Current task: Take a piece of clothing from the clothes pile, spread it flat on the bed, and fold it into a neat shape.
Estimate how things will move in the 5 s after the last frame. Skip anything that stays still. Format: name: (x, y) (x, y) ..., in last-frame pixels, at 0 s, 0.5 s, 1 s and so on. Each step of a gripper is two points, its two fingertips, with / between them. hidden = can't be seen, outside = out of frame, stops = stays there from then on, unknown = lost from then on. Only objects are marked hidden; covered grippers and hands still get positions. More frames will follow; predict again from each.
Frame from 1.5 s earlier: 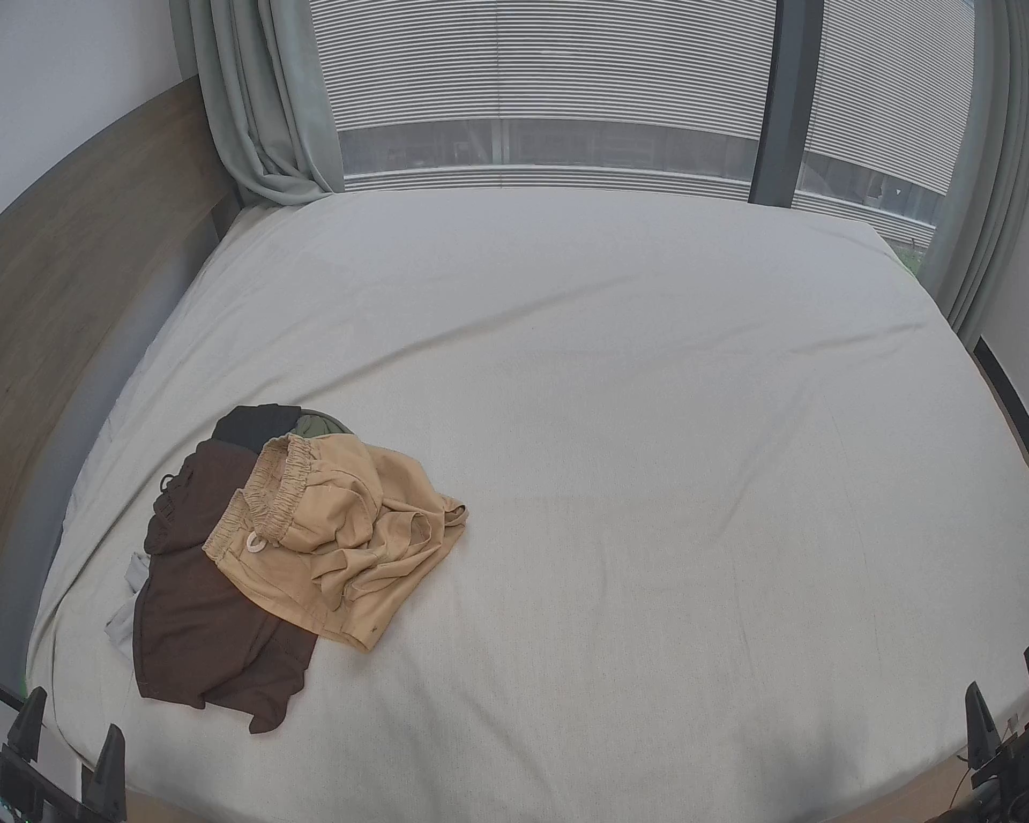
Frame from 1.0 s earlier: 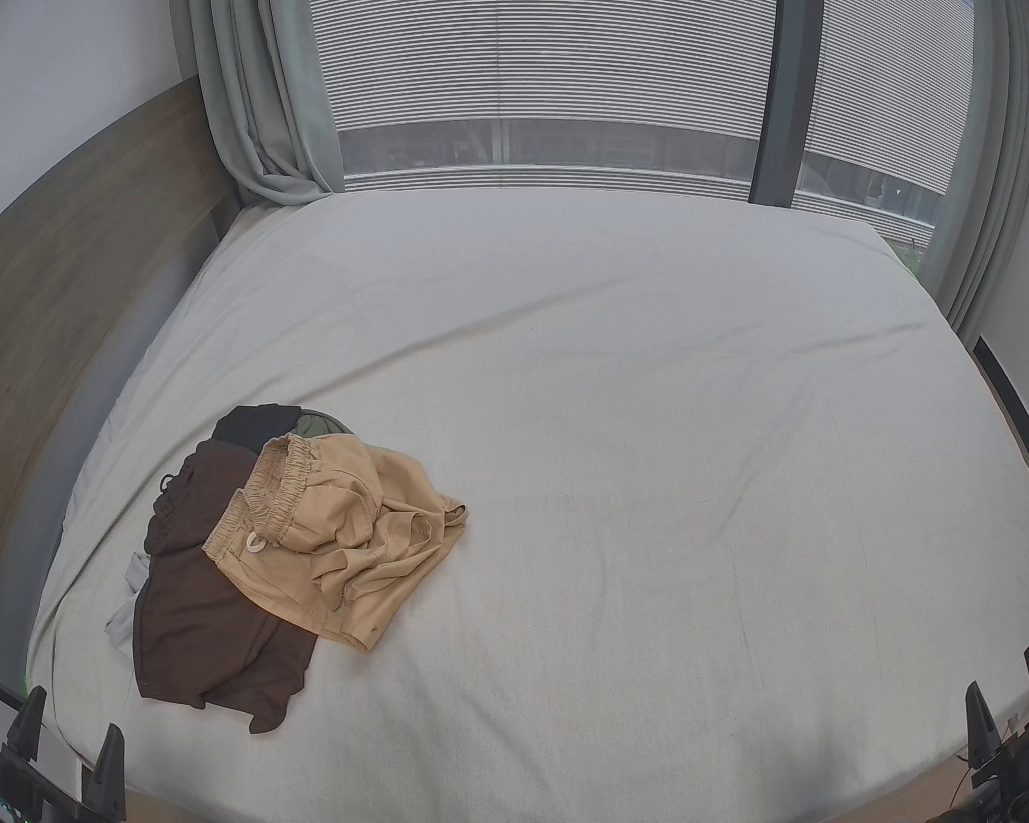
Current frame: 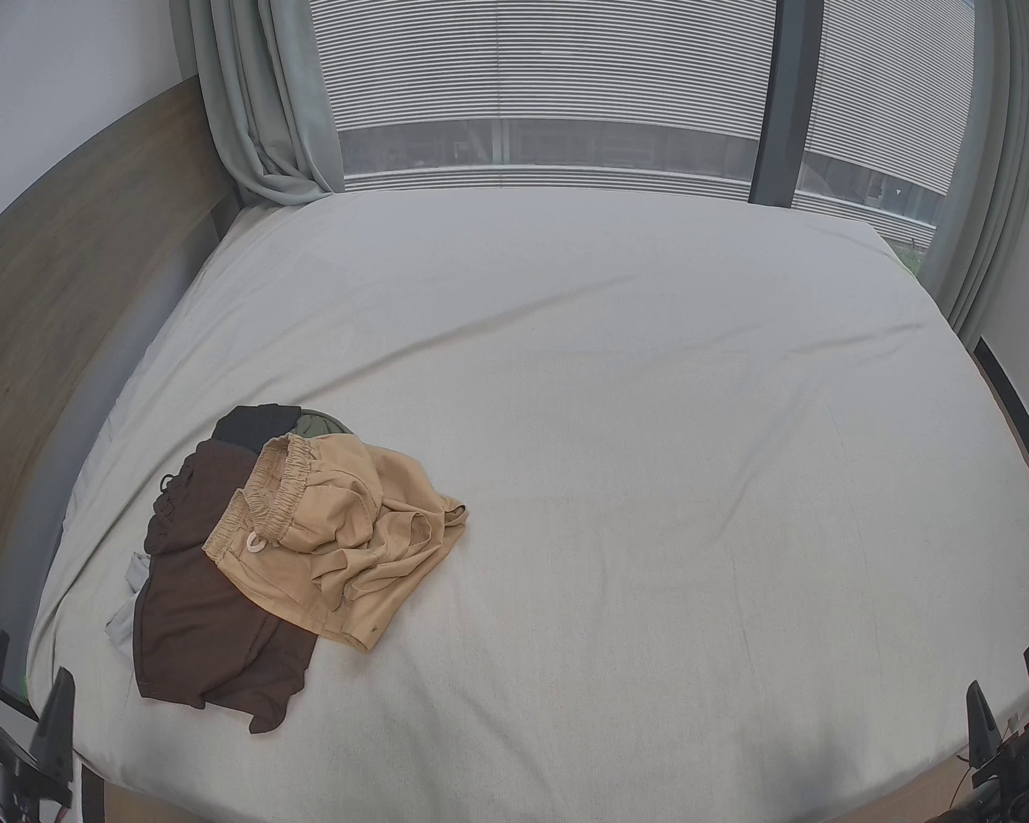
robot's left gripper: (6, 633)/(65, 673) (34, 555)/(80, 575) (89, 490)/(142, 492) (140, 444)/(197, 436) (173, 473)/(225, 458) (183, 471)/(230, 454) (210, 469)/(258, 452) (230, 476)/(278, 461) (257, 474)/(305, 461) (274, 481)/(320, 468) (287, 482)/(334, 470)

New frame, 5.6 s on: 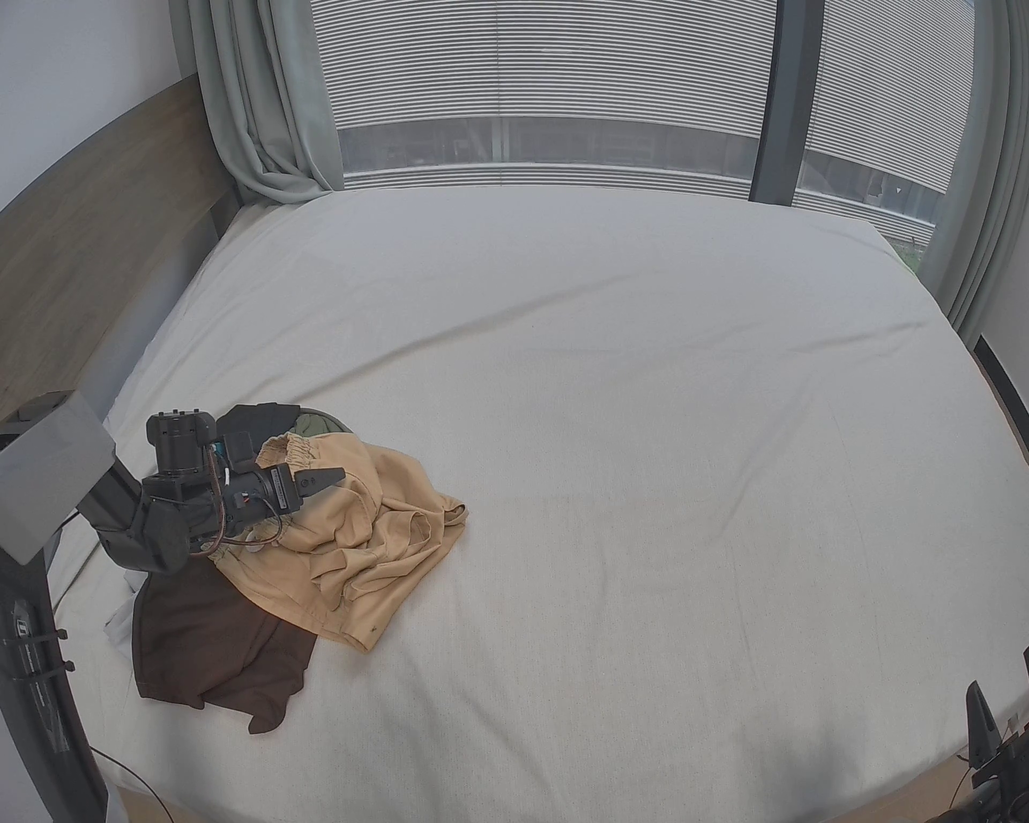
tan drawstring shorts: (334, 535) (334, 533) (335, 530) (336, 527) (336, 527) (336, 526) (338, 526) (339, 527) (341, 521) (345, 513) (369, 508)
robot's left gripper: (294, 483)/(340, 472) (316, 484)/(318, 483) (305, 462)/(307, 460) (291, 442)/(293, 440) (286, 441)/(288, 438) (282, 427)/(283, 424) (292, 424)/(293, 420) (297, 419)/(297, 414) (302, 381)/(302, 375) (309, 360)/(308, 354) (313, 317)/(312, 311)

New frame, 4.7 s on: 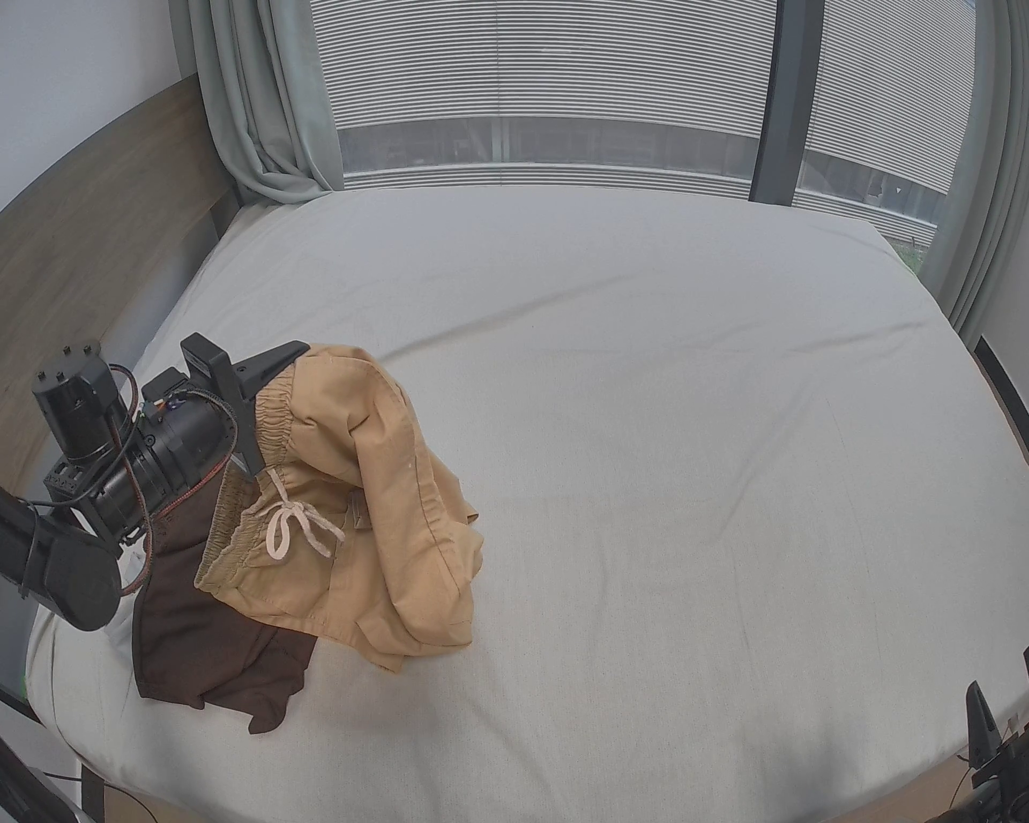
tan drawstring shorts: (346, 511) (384, 506) (428, 500) (484, 496) (511, 503) (534, 507) (576, 504) (650, 482) (687, 473) (547, 506) (518, 521)
robot's left gripper: (305, 352)/(304, 346) (336, 298)/(335, 291) (391, 265)/(390, 257) (457, 245)/(456, 237) (501, 266)/(499, 258) (538, 264)/(537, 256) (598, 261)/(597, 253) (674, 218)/(673, 210) (677, 208)/(676, 199) (522, 307)/(521, 300) (435, 350)/(434, 344)

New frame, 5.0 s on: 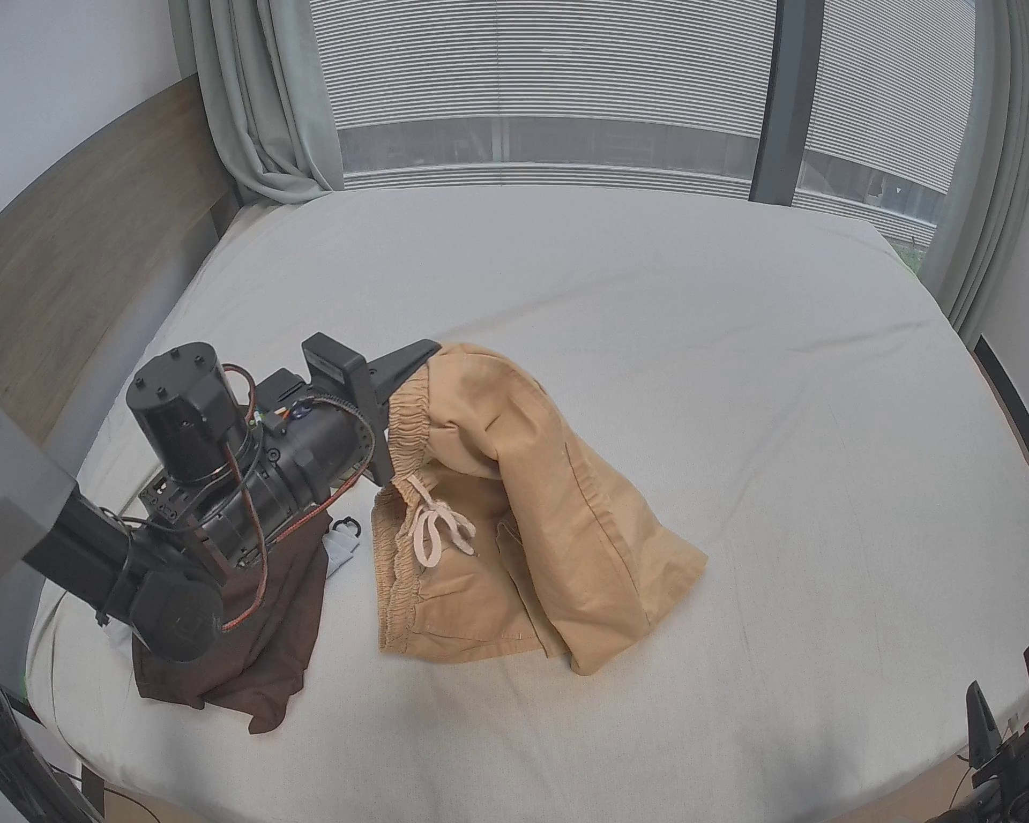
tan drawstring shorts: (518, 521) (513, 535) (508, 549) stops
robot's left gripper: (435, 350)/(434, 344) (401, 408)/(401, 403) (394, 454)/(394, 450) (391, 460)/(392, 457) (392, 461)/(393, 457) (393, 461)/(394, 457) (392, 460)/(393, 457) (390, 457)/(391, 454) (384, 458)/(385, 454) stops
robot's right gripper: (977, 679)/(1028, 647) (977, 679)/(1028, 647) (976, 680)/(1028, 647) (978, 678)/outside outside (1023, 505)/outside (925, 427)/(944, 419) (800, 472)/(839, 464) (723, 517)/(771, 513) (680, 537)/(727, 540) (656, 587)/(704, 591)

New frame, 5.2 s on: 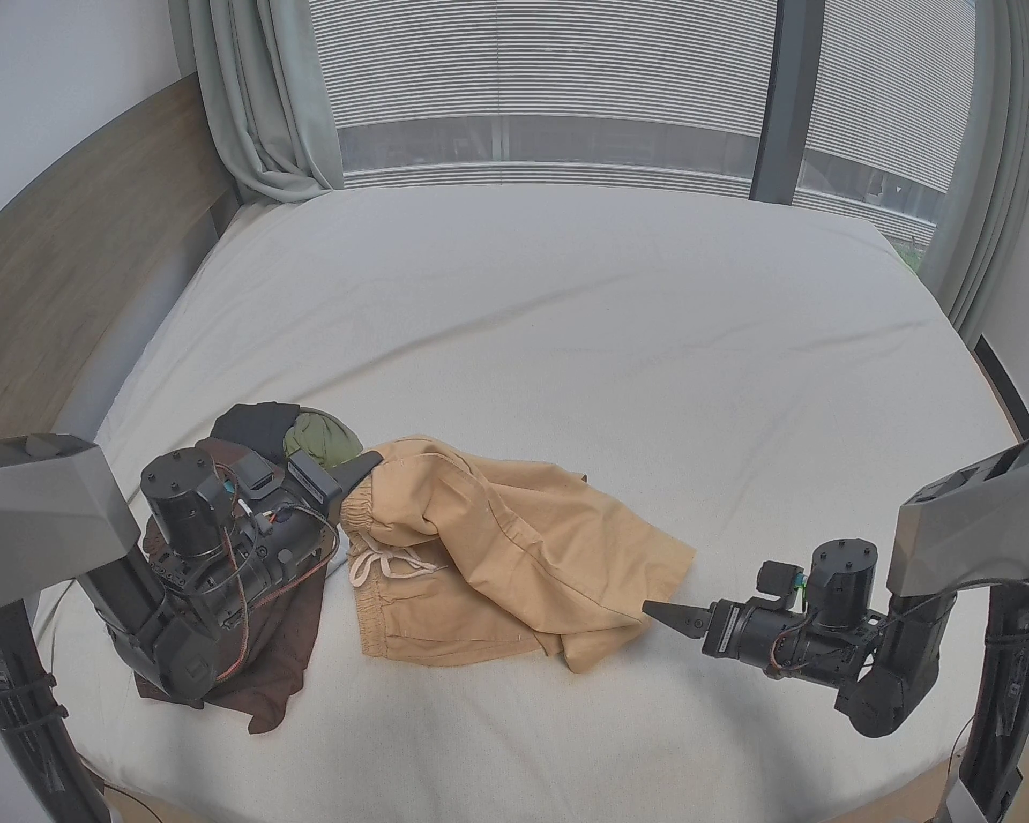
tan drawstring shorts: (503, 555) (502, 553) (500, 551) (499, 551) (498, 550) (499, 549) (501, 548) (502, 547) (507, 548) (511, 543) (514, 534)
robot's left gripper: (376, 460)/(377, 456) (371, 456)/(372, 452) (367, 451)/(368, 448) (363, 448)/(364, 444) (363, 449)/(364, 446) (363, 449)/(364, 446) (363, 449)/(364, 445) (362, 443)/(363, 439) (363, 450)/(365, 447) (358, 442)/(361, 440) (344, 433)/(347, 431)
robot's right gripper: (648, 601)/(696, 607) (624, 619)/(671, 628) (598, 612)/(644, 623) (590, 601)/(633, 617) (595, 575)/(635, 591) (574, 578)/(616, 592) (569, 586)/(598, 595) (604, 586)/(606, 587) (672, 542)/(674, 542) (700, 509)/(701, 510) (727, 471)/(728, 472)

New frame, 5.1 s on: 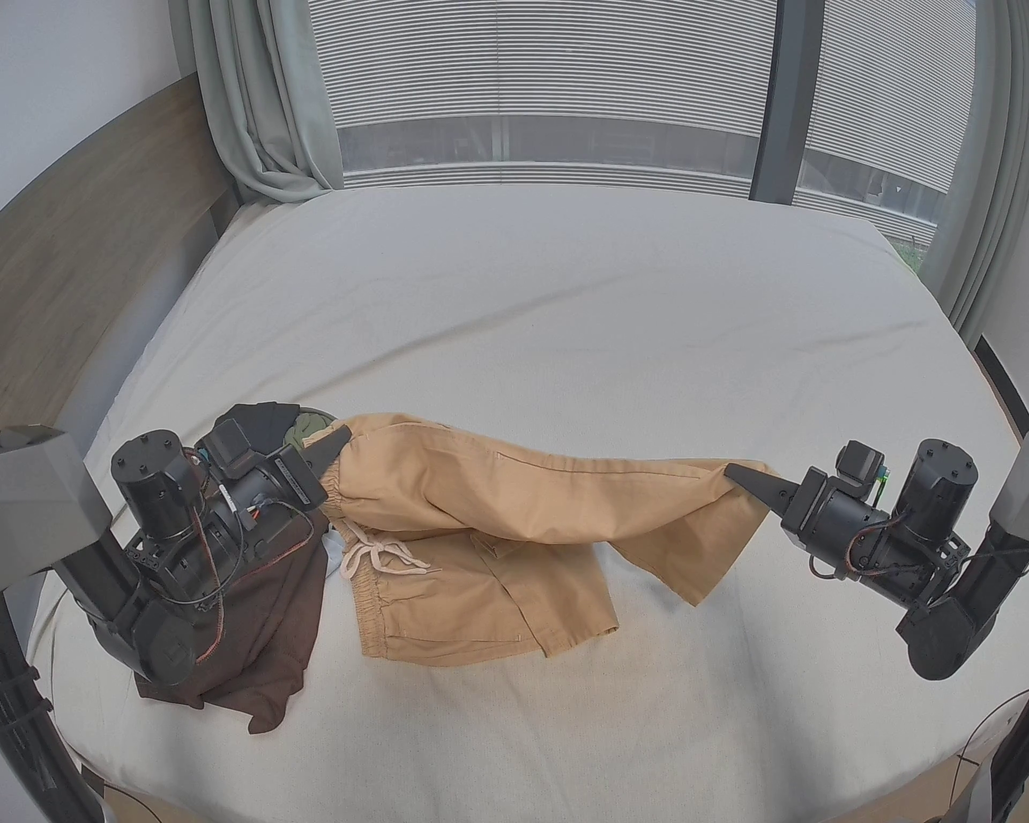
tan drawstring shorts: (514, 532) (519, 519) (519, 519) (521, 516) (521, 511) (519, 507) (514, 502) (506, 495) (500, 490) stops
robot's left gripper: (342, 432)/(345, 430) (321, 419)/(323, 418) (317, 418)/(320, 416) (308, 414)/(311, 412) (304, 410)/(307, 408) (298, 408)/(301, 406) (297, 399)/(299, 397) (304, 380)/(307, 379) (314, 380)/(316, 378) (324, 381)/(327, 379) (325, 387)/(331, 383)
robot's right gripper: (731, 466)/(732, 467) (752, 442)/(753, 444) (754, 438)/(755, 439) (765, 431)/(767, 432) (771, 421)/(772, 422) (780, 405)/(781, 406) (762, 396)/(763, 397) (737, 385)/(739, 386) (719, 364)/(721, 365) (709, 367)/(711, 368) (707, 363)/(714, 368)

